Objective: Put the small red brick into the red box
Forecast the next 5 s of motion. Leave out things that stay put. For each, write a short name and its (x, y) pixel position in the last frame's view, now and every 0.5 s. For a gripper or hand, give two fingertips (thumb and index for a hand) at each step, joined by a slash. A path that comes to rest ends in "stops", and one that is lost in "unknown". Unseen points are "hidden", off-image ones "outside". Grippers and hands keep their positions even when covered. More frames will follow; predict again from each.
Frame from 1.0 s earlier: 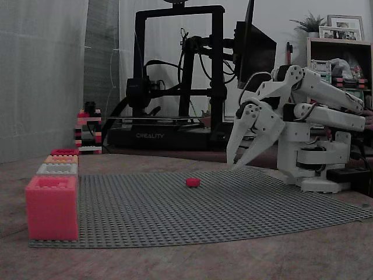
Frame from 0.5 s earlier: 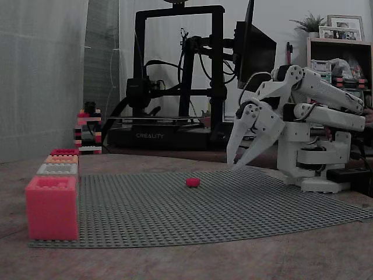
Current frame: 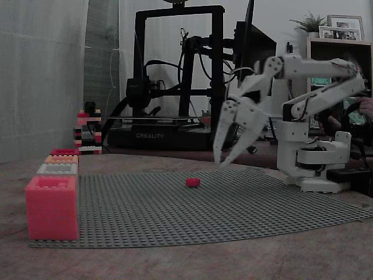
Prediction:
small red brick: (193, 183) (193, 183) (193, 183) (192, 182) (162, 166) (113, 139) hidden hidden hidden hidden hidden
human hand on the left: (329, 118)/(322, 124) (322, 116)/(318, 122) (320, 119)/(316, 125) (319, 121)/(316, 127) (313, 115)/(311, 121) (304, 104)/(301, 109) (299, 99)/(296, 105) (297, 100)/(295, 105) (295, 100)/(293, 105) (312, 98)/(308, 104) (336, 113)/(333, 118)
human hand on the right: (360, 107)/(358, 100) (353, 98)/(351, 91) (351, 95)/(350, 89) (350, 94)/(349, 87) (346, 92)/(345, 86) (340, 90)/(339, 83) (337, 89)/(336, 83) (335, 90)/(334, 84) (333, 91)/(332, 85) (349, 95)/(347, 90) (367, 111)/(366, 105)
gripper: (220, 167)/(220, 167) (200, 170)/(195, 168) (200, 180)/(187, 176) (199, 187)/(187, 183) (196, 185)/(190, 183) (118, 139)/(113, 135) (78, 137)/(75, 132) (76, 146)/(72, 141) (75, 146)/(72, 141) (120, 124)/(120, 124) (221, 159)/(221, 159)

